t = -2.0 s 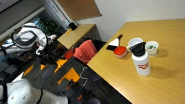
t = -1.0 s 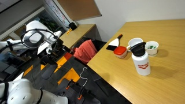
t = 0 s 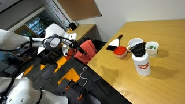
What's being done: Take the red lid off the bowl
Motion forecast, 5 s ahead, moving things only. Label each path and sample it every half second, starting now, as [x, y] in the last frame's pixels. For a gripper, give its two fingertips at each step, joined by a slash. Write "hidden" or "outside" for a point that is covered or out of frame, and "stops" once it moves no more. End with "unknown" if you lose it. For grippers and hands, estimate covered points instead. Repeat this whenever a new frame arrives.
gripper: [86, 54]/[83, 50] [97, 55]/[95, 48] [102, 55]/[100, 47] [103, 54]/[101, 45] [113, 58]/[110, 49] [115, 62]/[113, 53] [116, 60]/[114, 51] [117, 59]/[115, 50] [117, 57]/[114, 49] [119, 56]/[116, 48] [121, 54]/[119, 49]

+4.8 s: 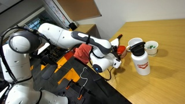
red lid: [119, 50] [119, 49] [119, 48] [118, 48] [117, 47] [117, 47] [114, 47] [108, 51] [99, 58] [99, 59] [102, 59]
clear plastic bowl: [121, 53] [121, 52] [120, 52] [119, 52] [118, 51] stops
gripper: [120, 55]/[118, 48] [121, 54]/[120, 51] [121, 54]/[121, 52] [120, 53]/[120, 51] [119, 51]/[118, 50] [118, 51]/[118, 50] [117, 50]/[116, 49] [110, 54]/[109, 53] [103, 62]/[102, 61] [102, 62]/[101, 61] [105, 61]/[104, 60]

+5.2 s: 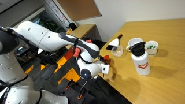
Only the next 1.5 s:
red lid: [104, 59] [108, 63] stops
gripper: [106, 61]/[106, 60] [109, 63]/[106, 60] [109, 66]/[104, 59] [106, 67]/[102, 59]

